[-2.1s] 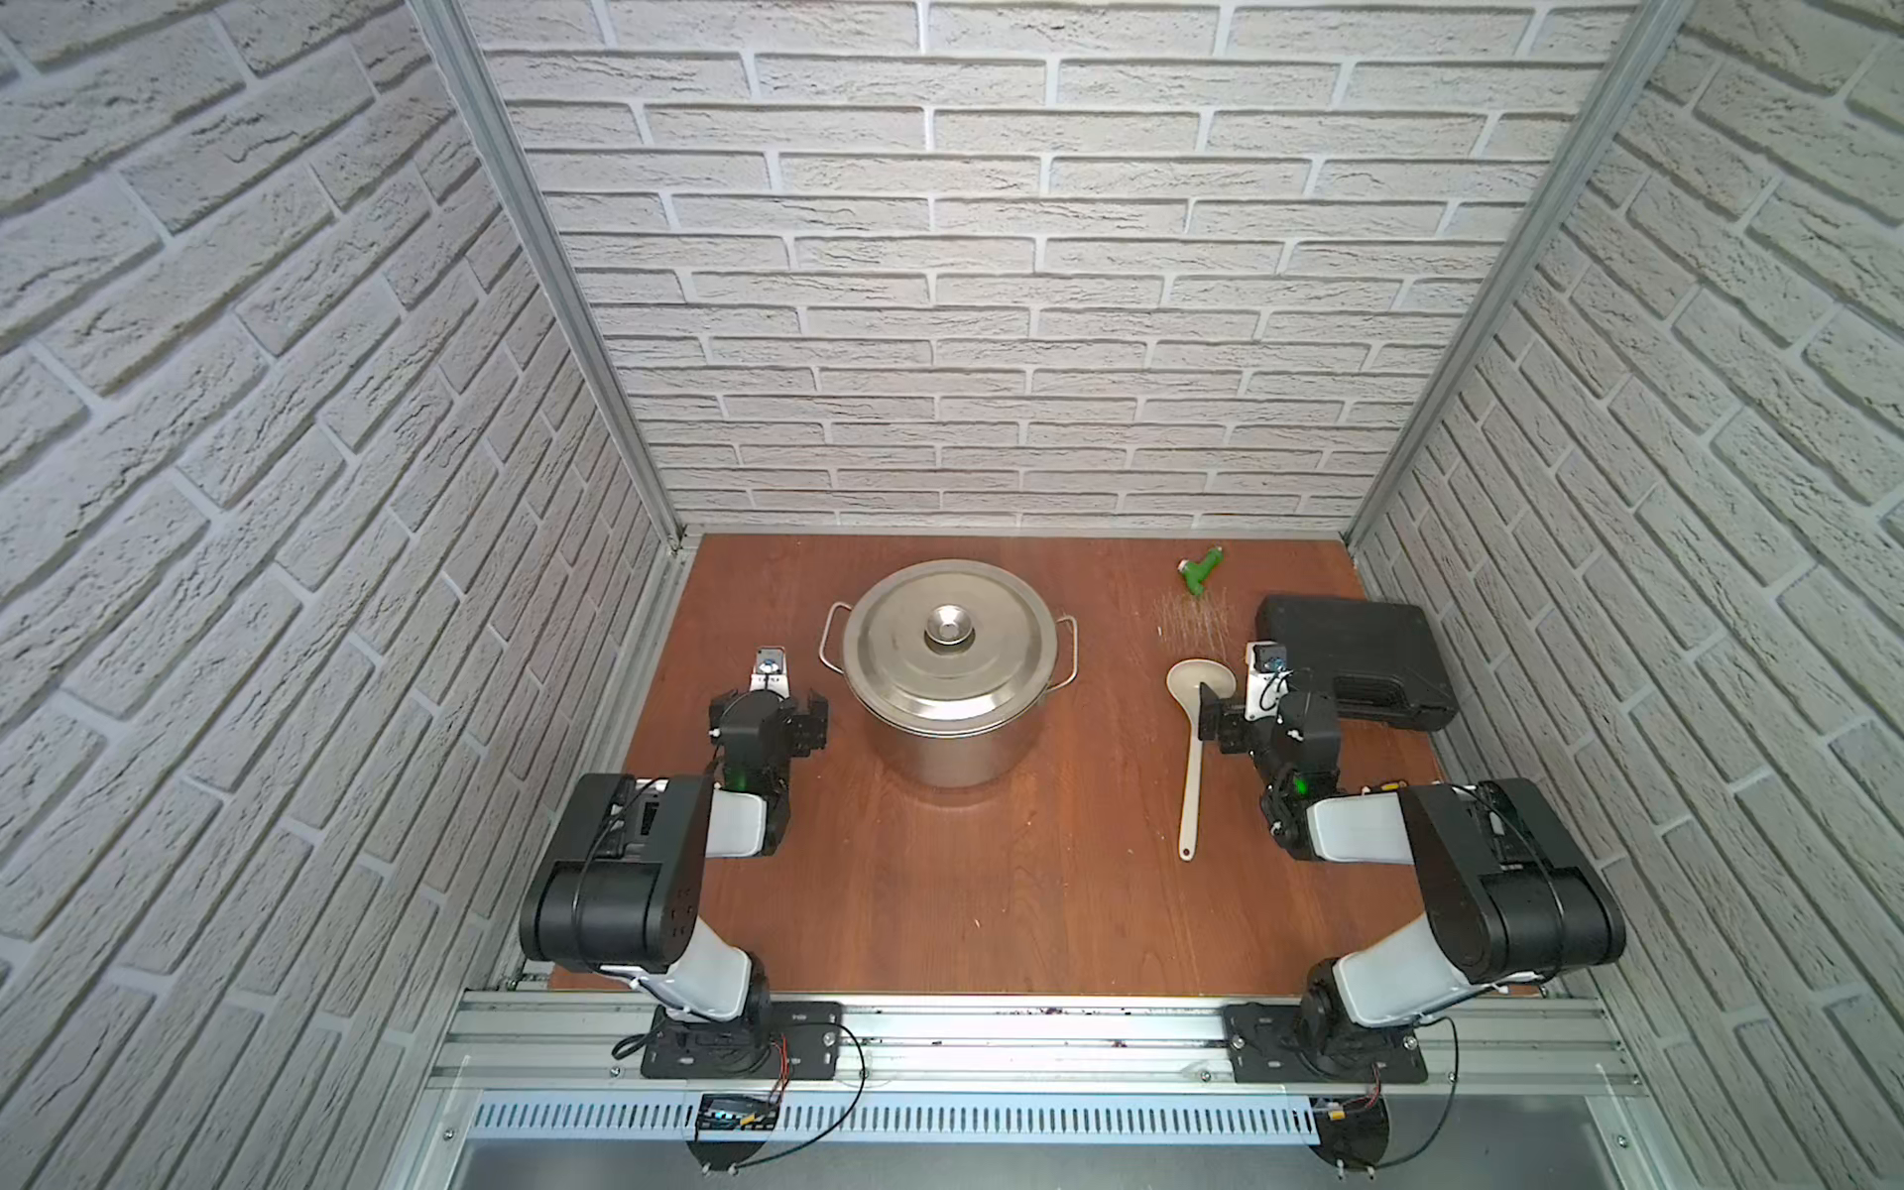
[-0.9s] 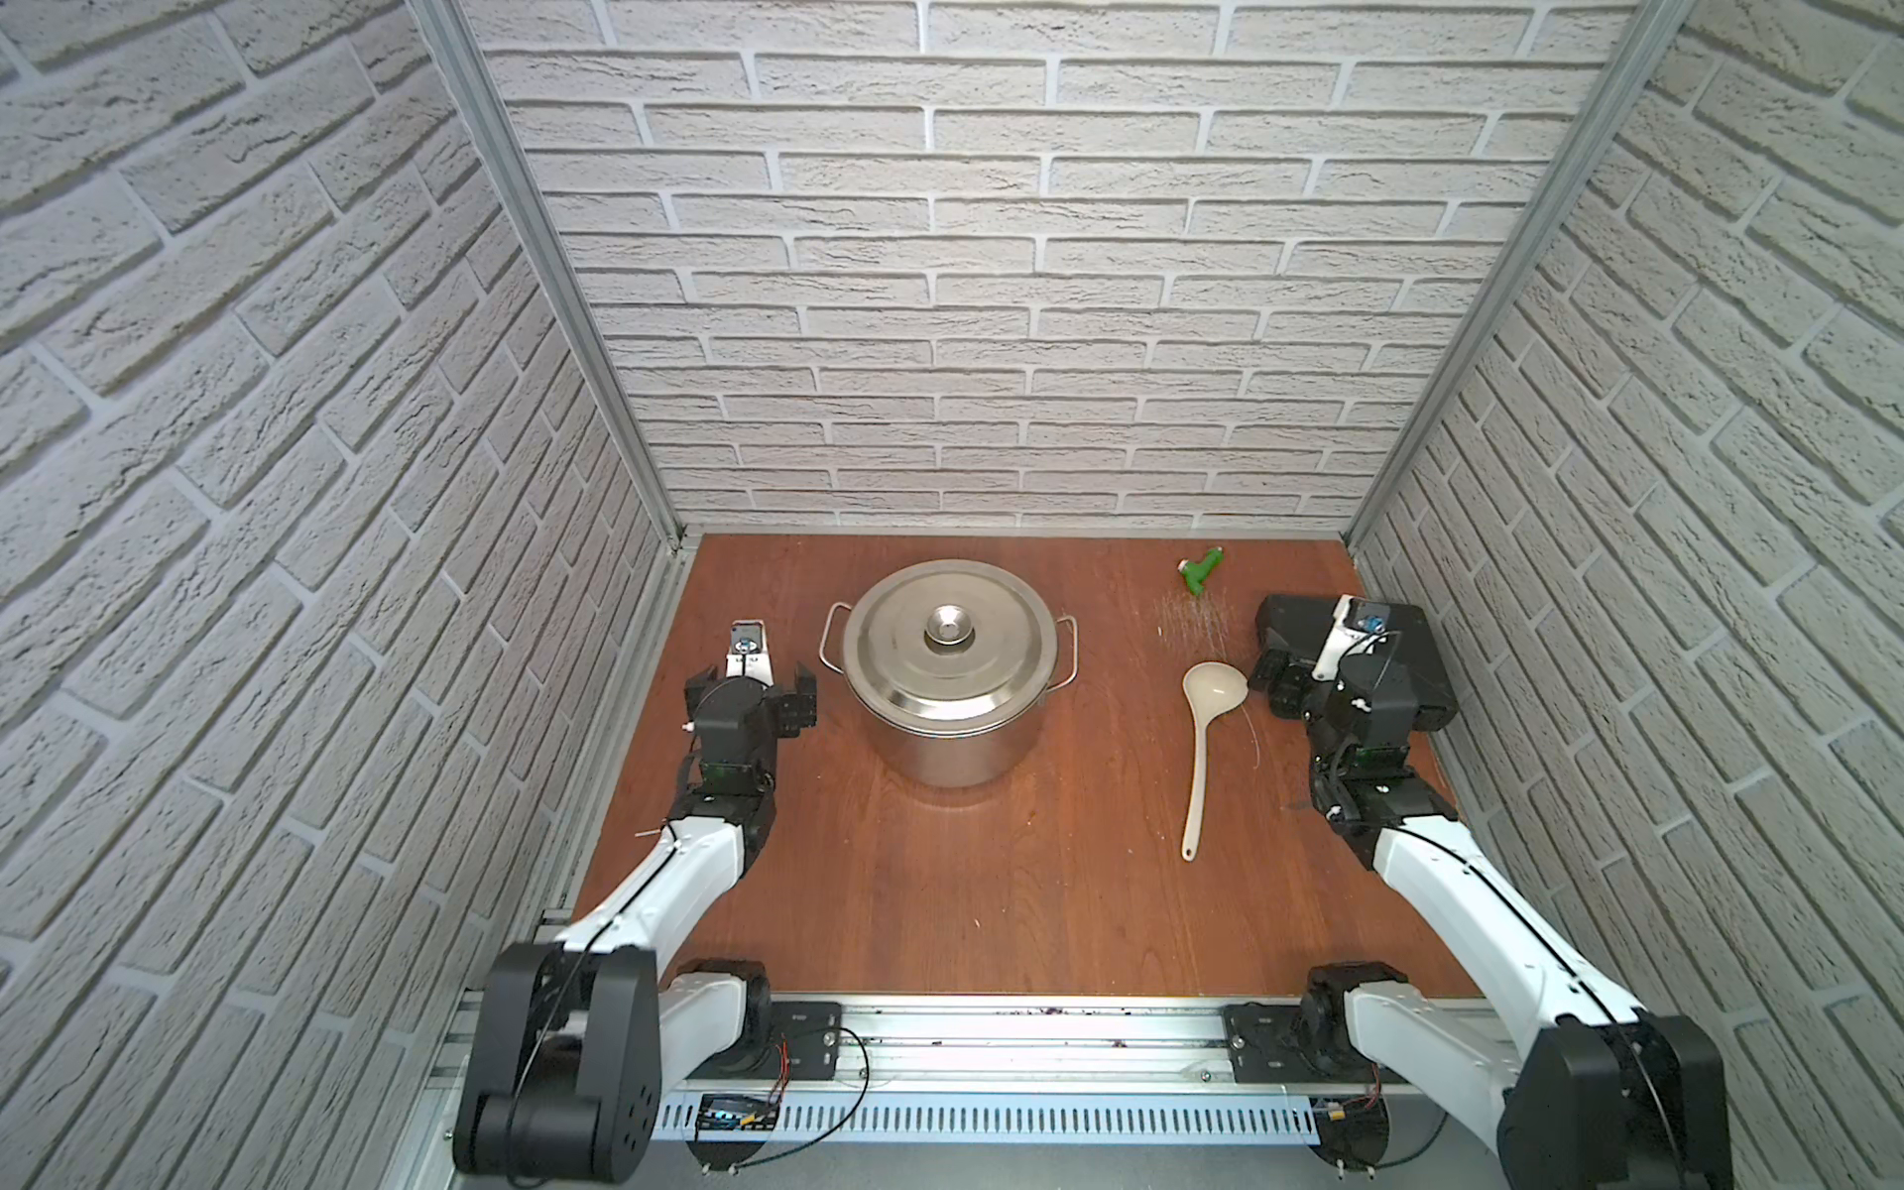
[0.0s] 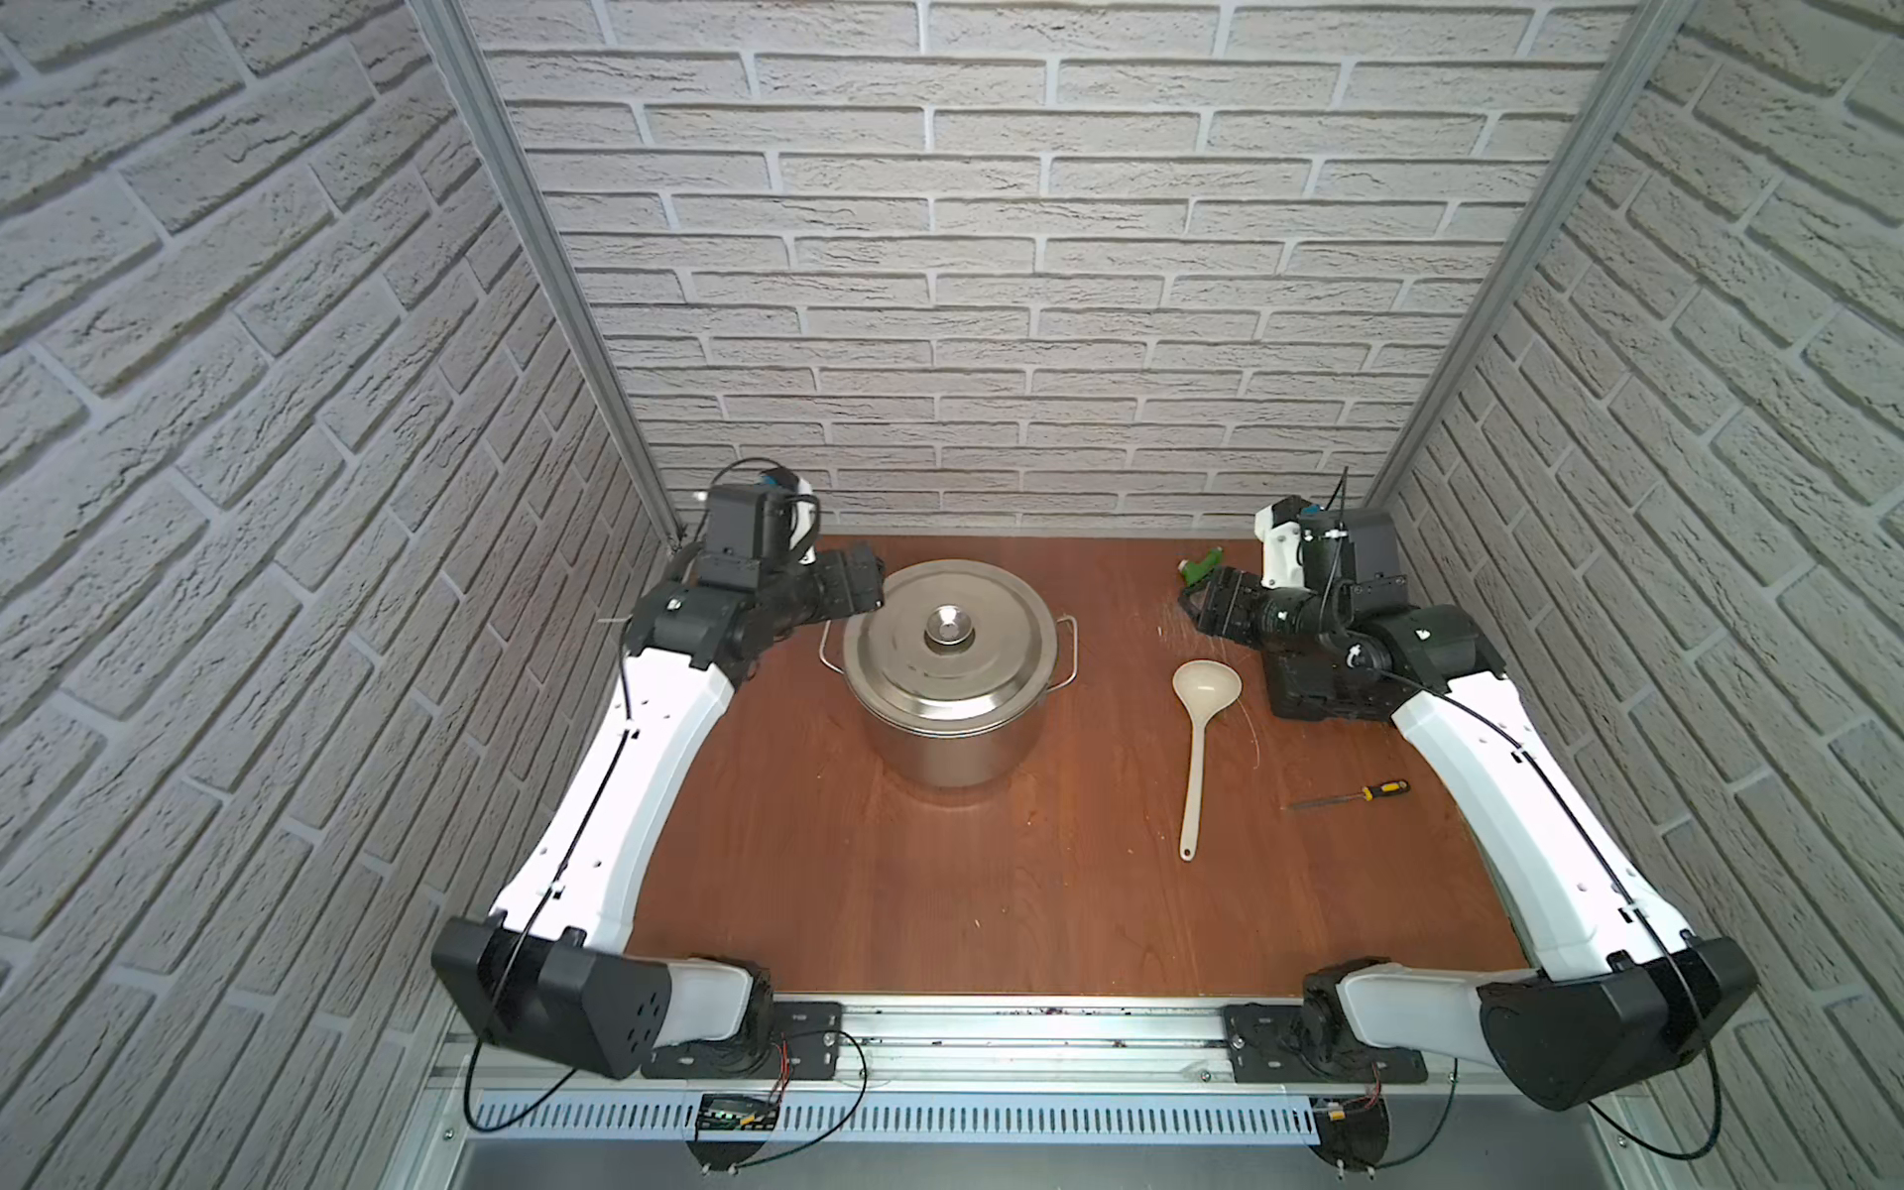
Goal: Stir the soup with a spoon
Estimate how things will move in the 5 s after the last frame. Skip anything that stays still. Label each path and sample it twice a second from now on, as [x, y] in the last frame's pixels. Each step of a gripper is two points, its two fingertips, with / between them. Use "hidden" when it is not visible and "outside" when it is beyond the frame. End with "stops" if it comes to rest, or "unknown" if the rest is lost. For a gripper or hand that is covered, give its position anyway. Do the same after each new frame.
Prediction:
steel pot lid: [949, 643] [949, 643] [949, 643] [949, 642] [929, 627] [786, 570] [724, 606] [752, 640] [763, 659] stops
left gripper: [881, 559]/[881, 592] [945, 623]/[975, 631] [940, 633]/[971, 637] [935, 633]/[961, 636] [916, 618]/[940, 621] [763, 561]/[786, 561] [703, 599]/[726, 594] [738, 632]/[762, 628] [753, 652]/[781, 647] [760, 623]/[789, 632] [778, 570]/[800, 605]
right gripper: [1190, 583]/[1184, 613] [1156, 633]/[1159, 657] [1149, 640]/[1154, 662] [1146, 643]/[1152, 663] [1151, 642]/[1157, 663] [1151, 639]/[1154, 660] [1147, 633]/[1148, 655] [1139, 641]/[1138, 669] [1136, 680]/[1134, 717] [1149, 714]/[1146, 753] [1174, 740]/[1171, 779]

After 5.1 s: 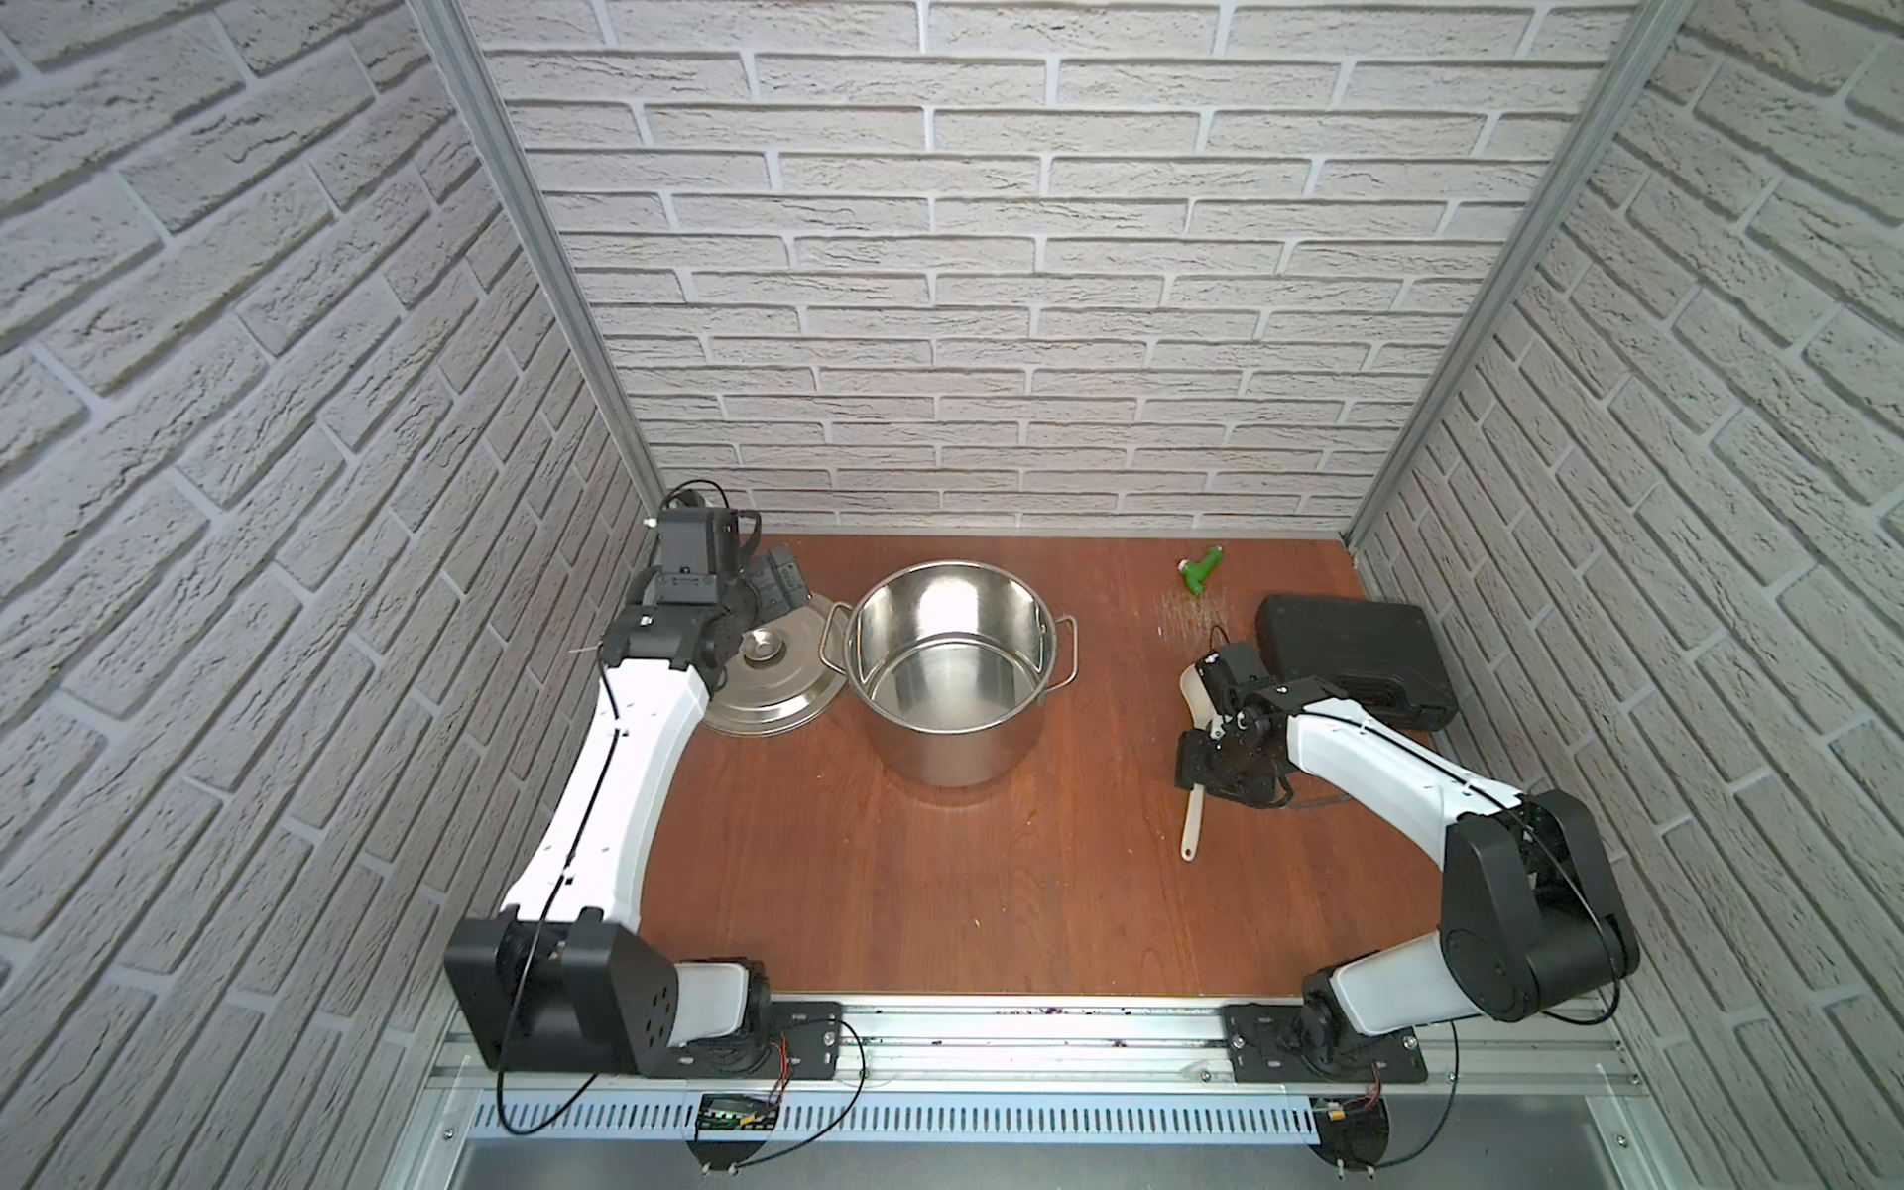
cream ladle spoon: [1202, 735] [1202, 735] [1202, 735] [1204, 740] [1214, 709] [1213, 637] [1200, 613] [1202, 613] [1202, 620] [1141, 611] [988, 585]
left gripper: [782, 556]/[803, 598] [866, 594]/[873, 641] [928, 624]/[923, 675] [954, 638]/[944, 693] [1017, 688]/[995, 744] [1119, 756]/[1082, 810] [1160, 762]/[1122, 814] [1158, 747]/[1121, 801] [1150, 739]/[1120, 786] [1084, 718]/[1068, 742] [947, 675]/[934, 694]
right gripper: [1181, 747]/[1178, 785] [1178, 756]/[1190, 786] [1175, 762]/[1204, 784] [1181, 761]/[1212, 775] [1195, 730]/[1216, 739] [1189, 664]/[1207, 674] [1167, 641]/[1185, 653] [1162, 642]/[1180, 655] [1160, 646]/[1178, 661] [1182, 624]/[1203, 652] [1236, 563]/[1264, 622]

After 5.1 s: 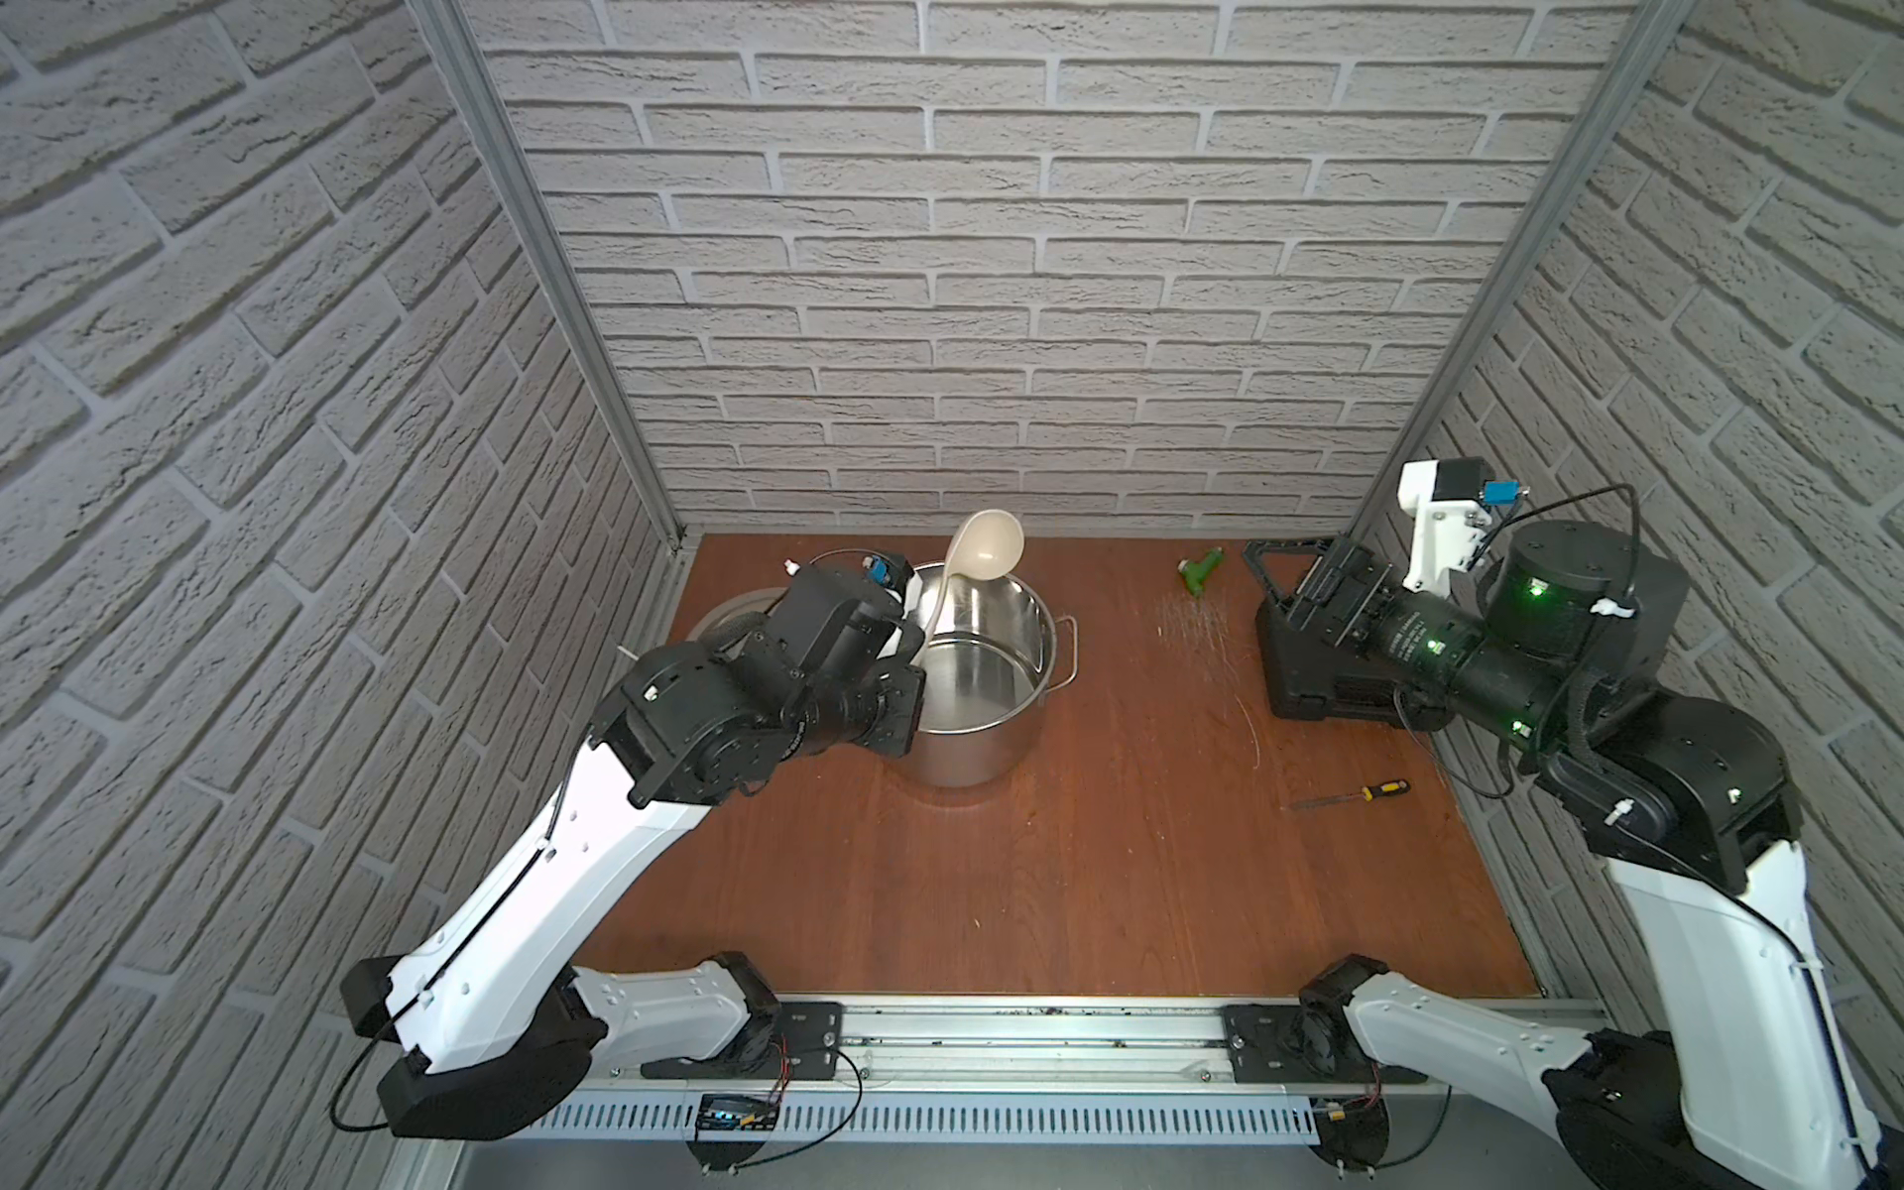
cream ladle spoon: [958, 580] [958, 625] [960, 649] [965, 654] [967, 678] [933, 659] [956, 649] [961, 654] [947, 651] [968, 649] [953, 660]
left gripper: [919, 666]/[907, 684] [929, 678]/[936, 678] [937, 686]/[955, 678] [945, 699]/[963, 689] [949, 739]/[967, 727] [899, 715]/[917, 703] [938, 689]/[956, 677] [940, 702]/[958, 690] [919, 700]/[937, 688] [954, 684]/[971, 672] [928, 712]/[945, 700]
right gripper: [1247, 550]/[1276, 616] [1200, 599]/[1224, 647] [1179, 636]/[1199, 674] [1188, 654]/[1206, 693] [1191, 652]/[1208, 693] [1120, 669]/[1132, 696] [1081, 690]/[1090, 706] stops

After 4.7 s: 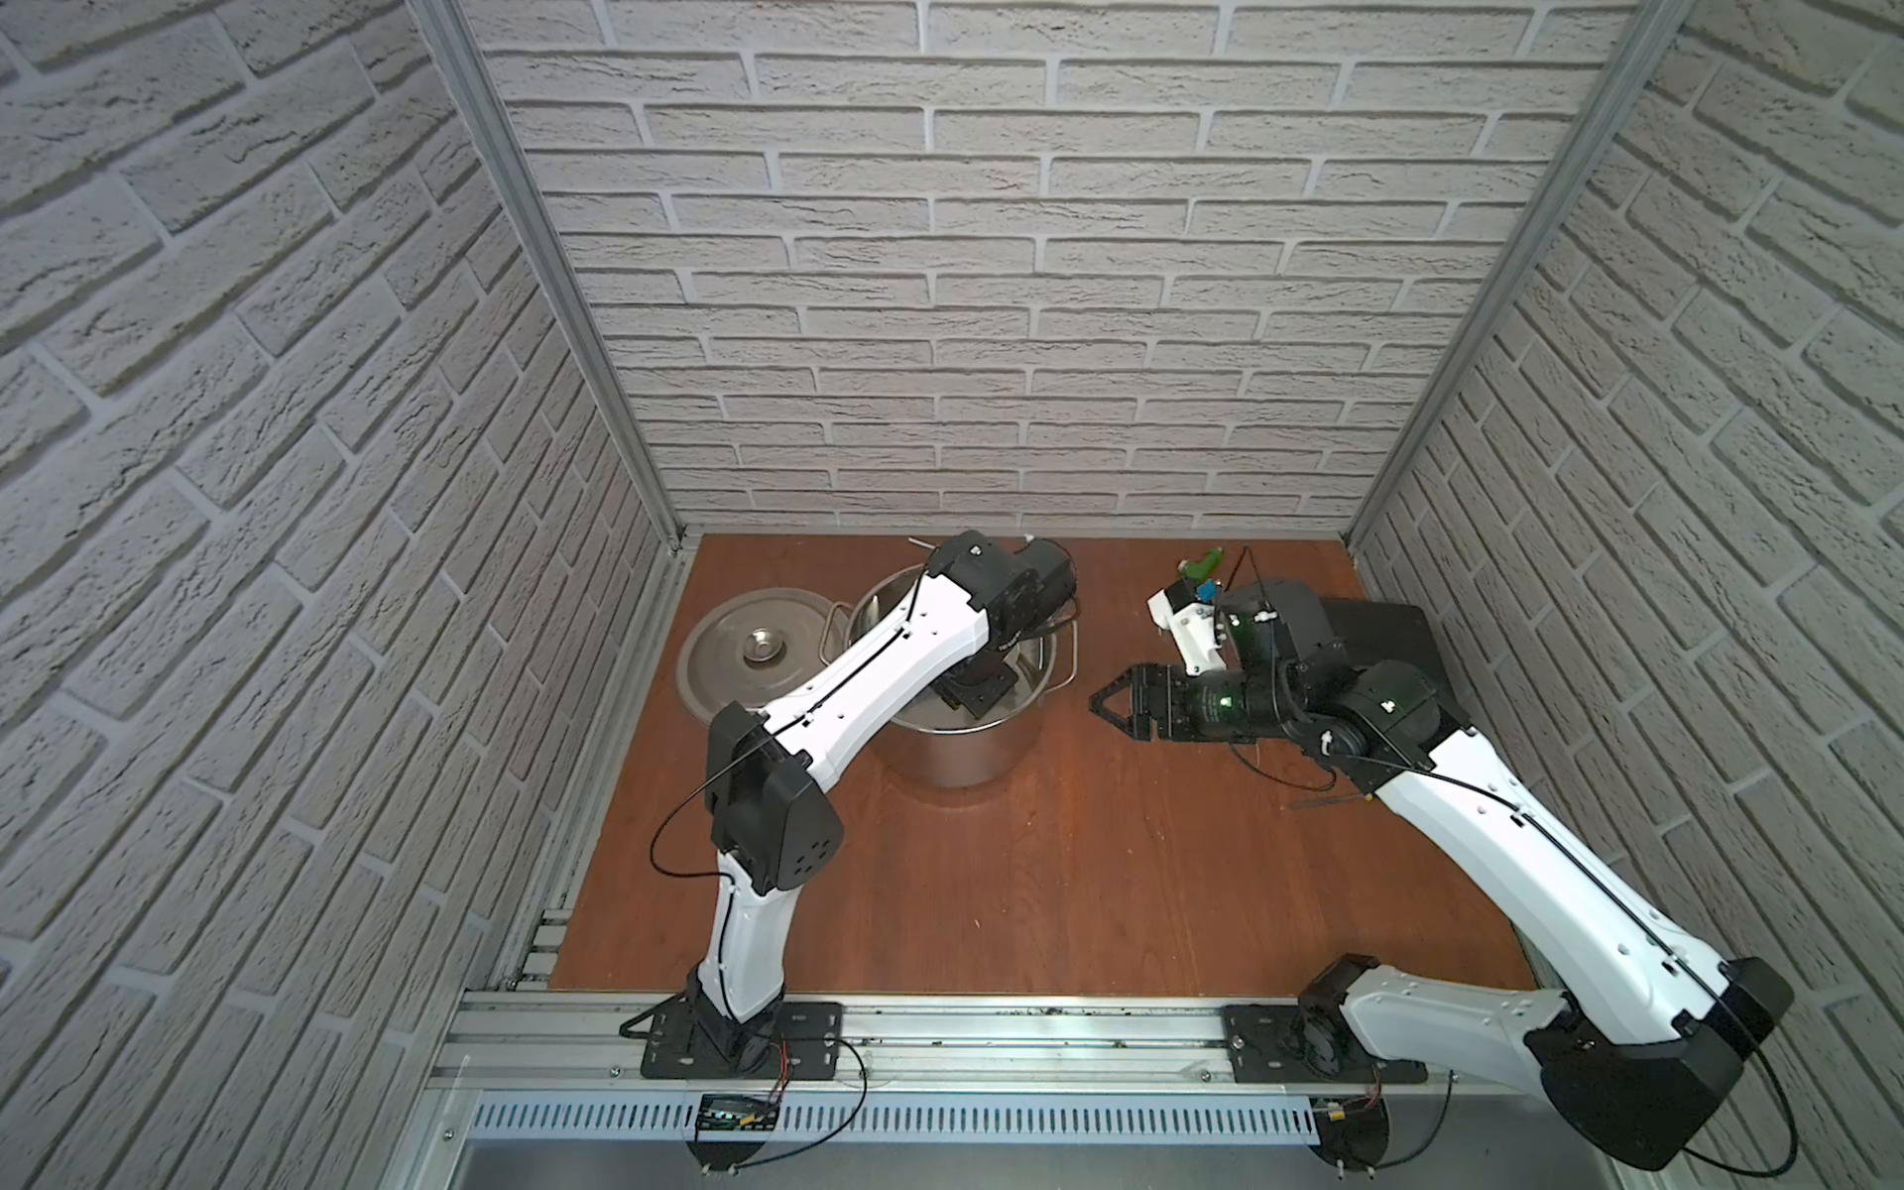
cream ladle spoon: [985, 660] [931, 660] [961, 640] [961, 665] [934, 660] [985, 643] [976, 669] [946, 643] [994, 654] [961, 675] [974, 654]
left gripper: [976, 699]/[994, 687] [895, 720]/[913, 708] [943, 675]/[961, 663] [941, 718]/[959, 706] [898, 717]/[916, 705] [973, 675]/[991, 663] [961, 723]/[979, 711] [922, 687]/[940, 675] [988, 699]/[1006, 687] [940, 738]/[958, 726] [961, 700]/[979, 688]

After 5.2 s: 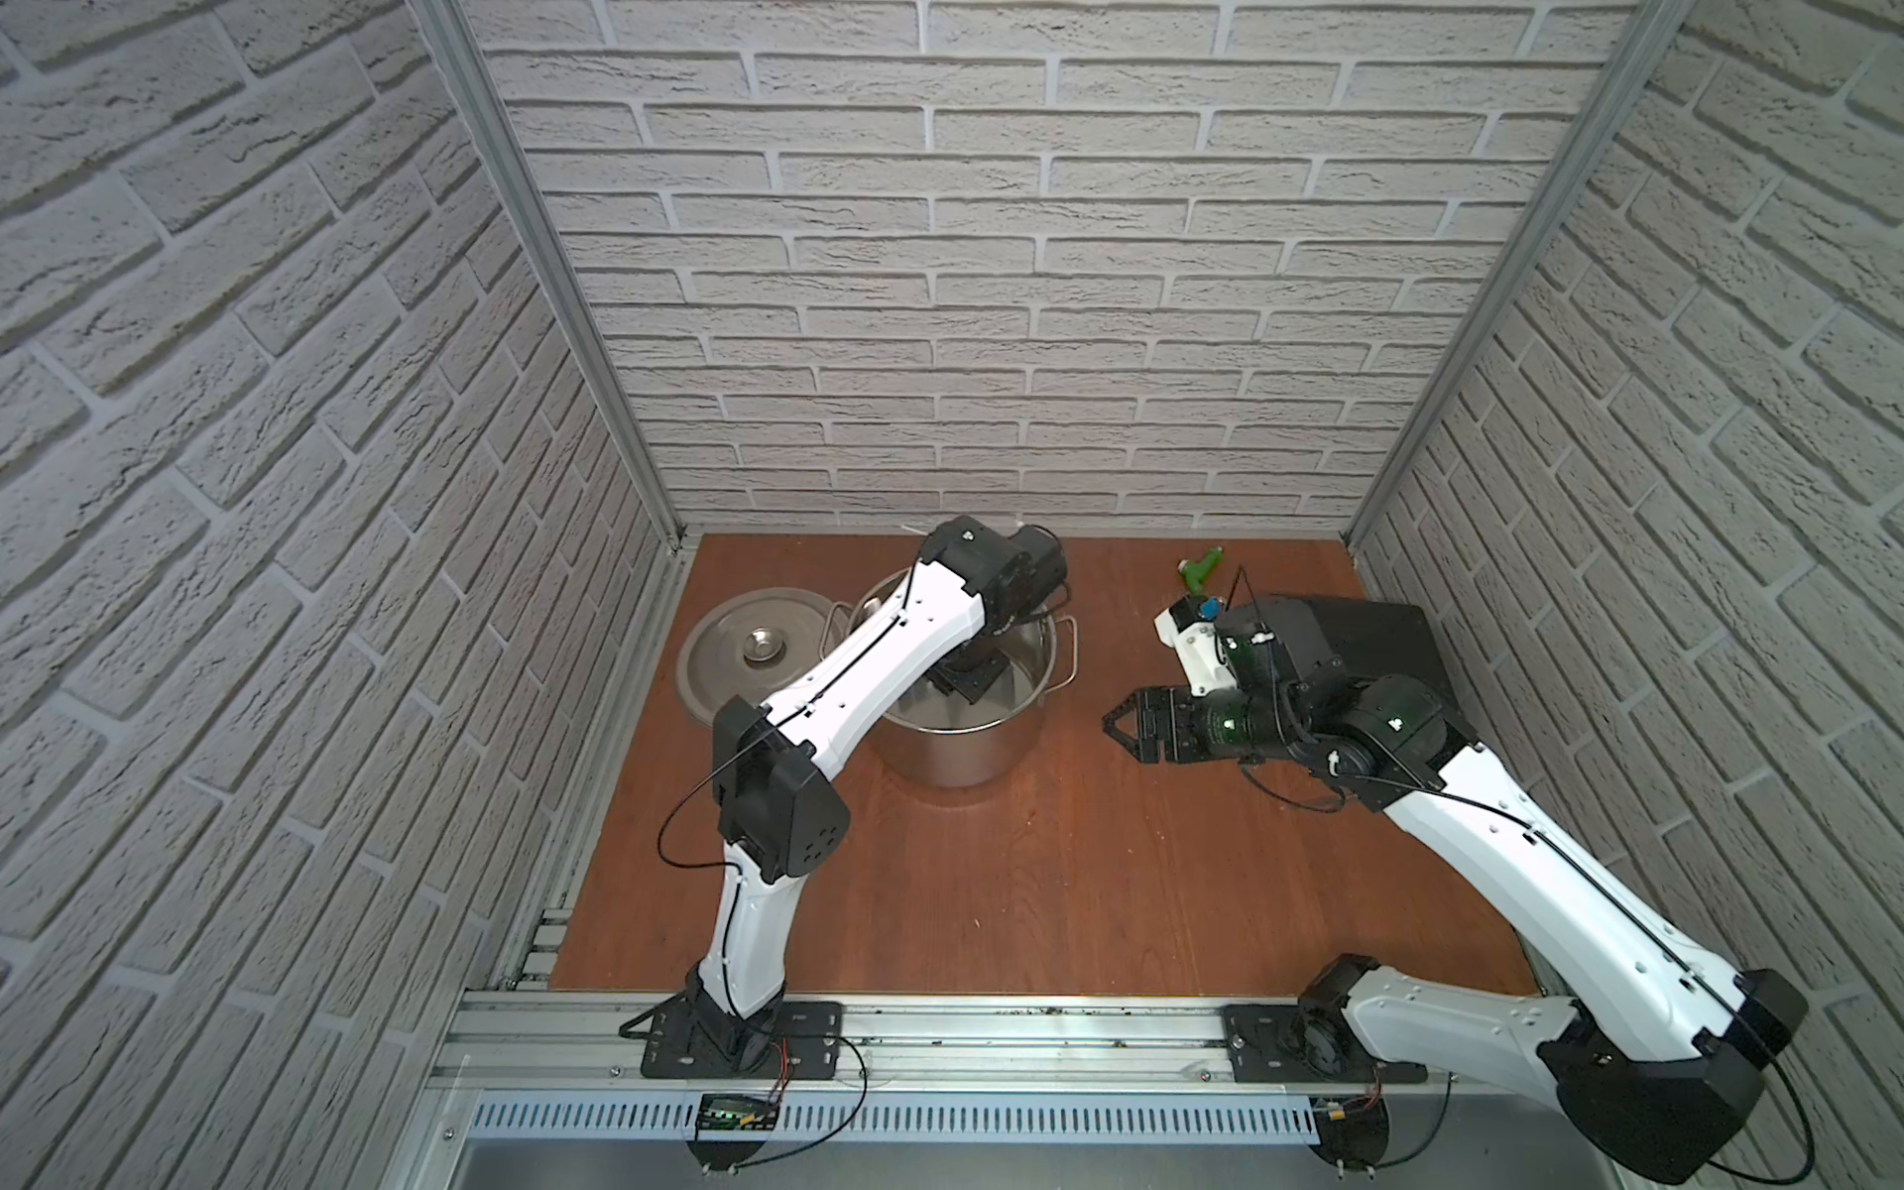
left gripper: [970, 684]/[988, 672] [959, 679]/[977, 667] [948, 674]/[965, 662] [968, 701]/[986, 689] [945, 718]/[963, 706] [937, 701]/[955, 689] [953, 693]/[971, 681] [960, 698]/[978, 686] [967, 702]/[985, 690] [931, 719]/[949, 707] [929, 726]/[946, 714]

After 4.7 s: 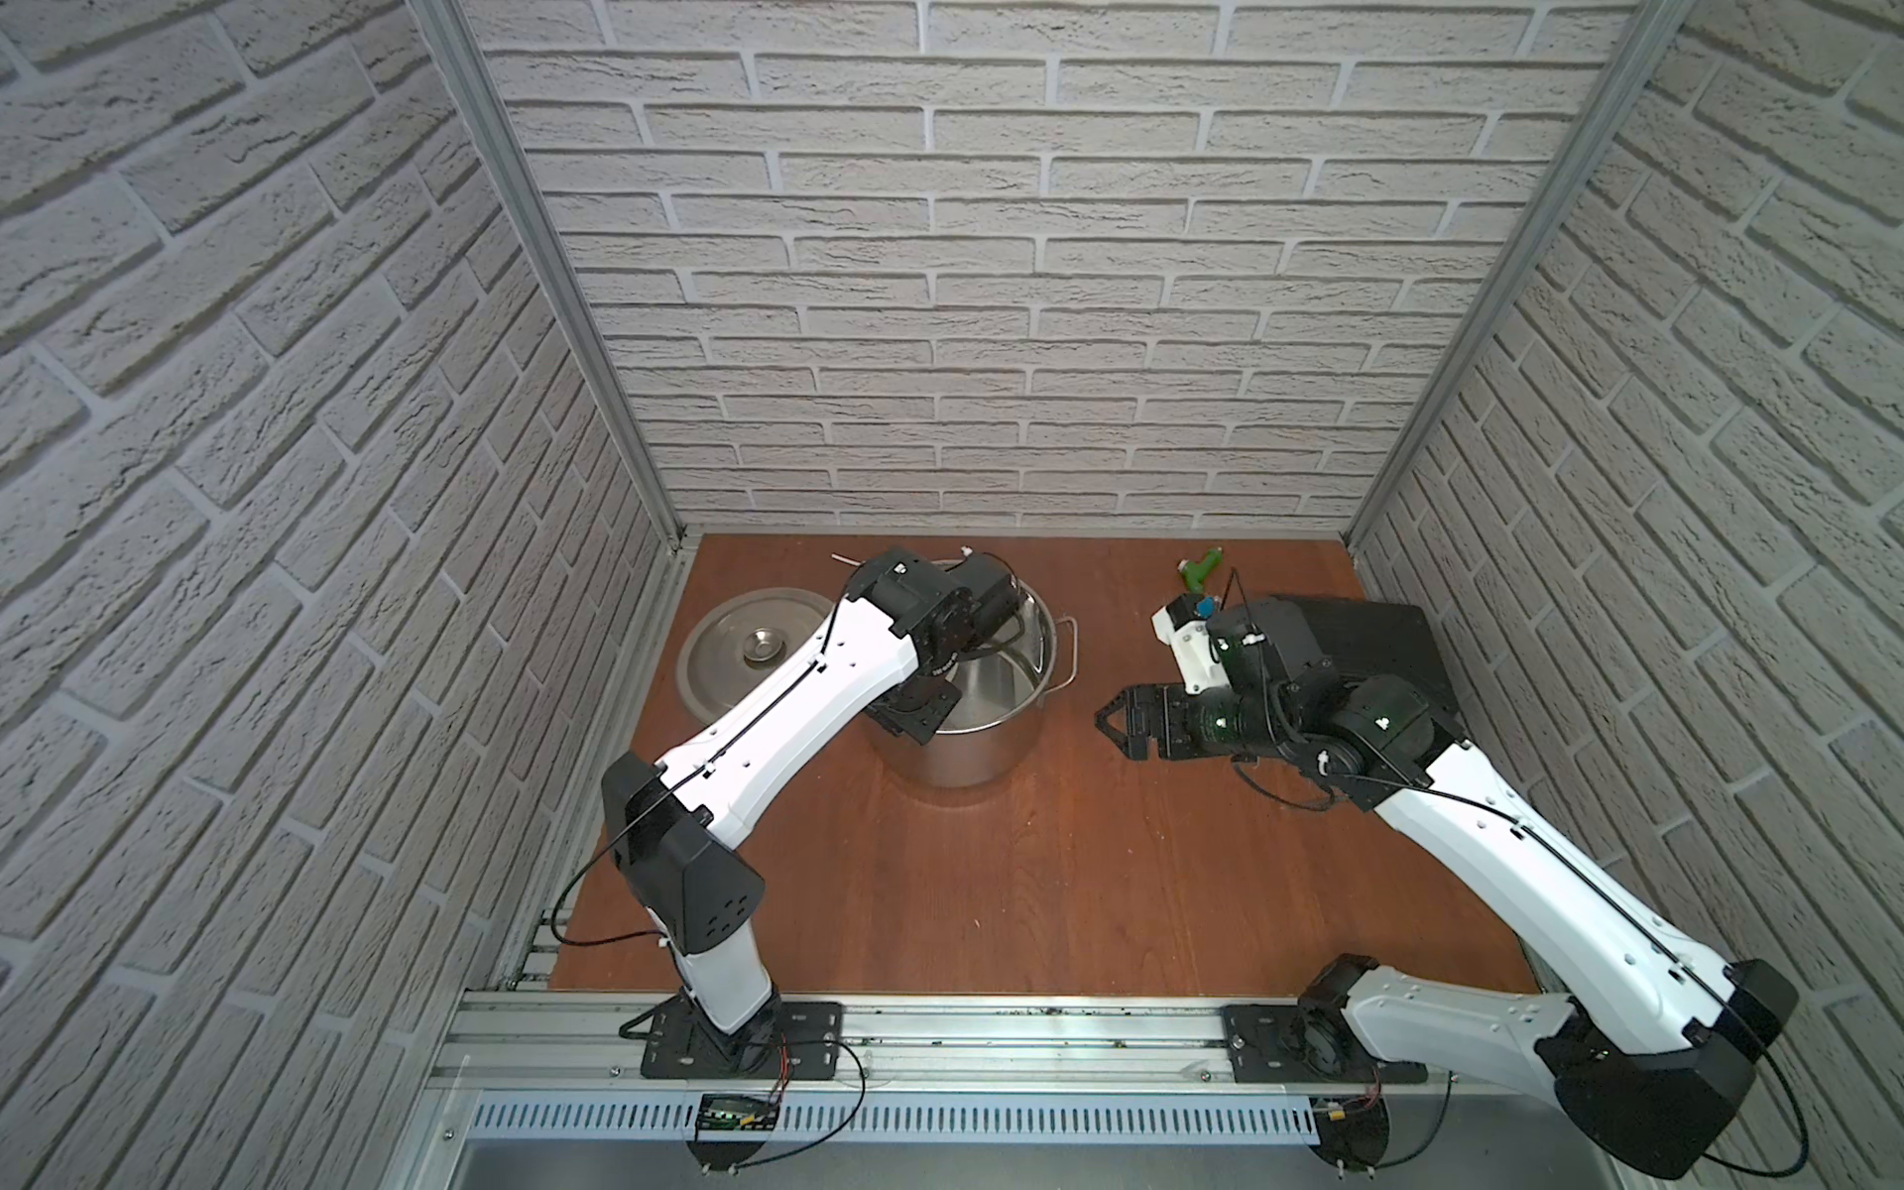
cream ladle spoon: [946, 666] [958, 668] [970, 669] [947, 652] [940, 647] [970, 666] [935, 649] [971, 653] [956, 667] [974, 657] [985, 652]
left gripper: [916, 726]/[934, 714] [937, 726]/[954, 714] [957, 726]/[975, 714] [930, 700]/[948, 688] [921, 693]/[939, 681] [955, 723]/[973, 711] [912, 698]/[929, 686] [957, 701]/[975, 689] [937, 728]/[954, 716] [963, 706]/[981, 694] [979, 693]/[997, 681]

